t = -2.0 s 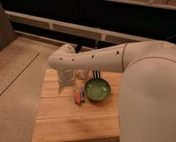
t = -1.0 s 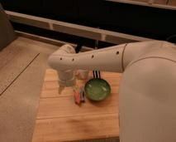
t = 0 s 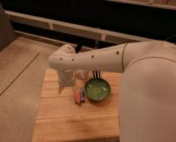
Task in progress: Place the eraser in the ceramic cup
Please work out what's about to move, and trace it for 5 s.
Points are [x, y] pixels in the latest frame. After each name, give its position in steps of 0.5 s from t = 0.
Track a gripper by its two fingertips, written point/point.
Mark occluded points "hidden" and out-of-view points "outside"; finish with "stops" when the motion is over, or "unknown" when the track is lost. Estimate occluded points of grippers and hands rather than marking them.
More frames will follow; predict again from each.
robot's right gripper: [61, 94]/[78, 92] [69, 82]/[85, 79] [82, 71]/[98, 68] [85, 73]/[100, 69] [92, 71]/[105, 67] [99, 61]/[113, 60] [99, 61]/[113, 59] [103, 61]/[116, 59] [96, 61]/[108, 60] [94, 64]/[105, 62] [90, 67]/[100, 65]

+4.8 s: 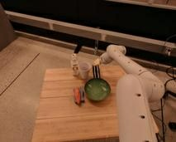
black and white striped eraser: [96, 72] [96, 72] [96, 73] [96, 73] [96, 73] [100, 70] [104, 67] [110, 62] [104, 57] [91, 52] [85, 50]
robot's right gripper: [93, 65]/[103, 64] [87, 69]/[96, 68] [86, 70]/[96, 69] [89, 70]/[94, 69] [91, 69]/[92, 69] [95, 63]/[96, 63] [100, 60]/[101, 59] [106, 53]/[107, 53] [100, 46]/[102, 46] [85, 43]/[86, 42] [76, 42]/[77, 41]

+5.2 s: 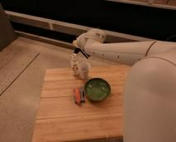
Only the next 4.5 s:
black and white striped eraser: [83, 50] [82, 51] [80, 52] [79, 54] [80, 56] [80, 58] [79, 59] [79, 61] [82, 65] [84, 68]
robot's right gripper: [77, 41]/[78, 41] [84, 34]/[85, 33] [79, 39]/[80, 38] [74, 49]/[75, 48] [75, 50]/[76, 50] [76, 51]/[77, 51] [71, 54]/[77, 50] [67, 57]/[79, 49] stops

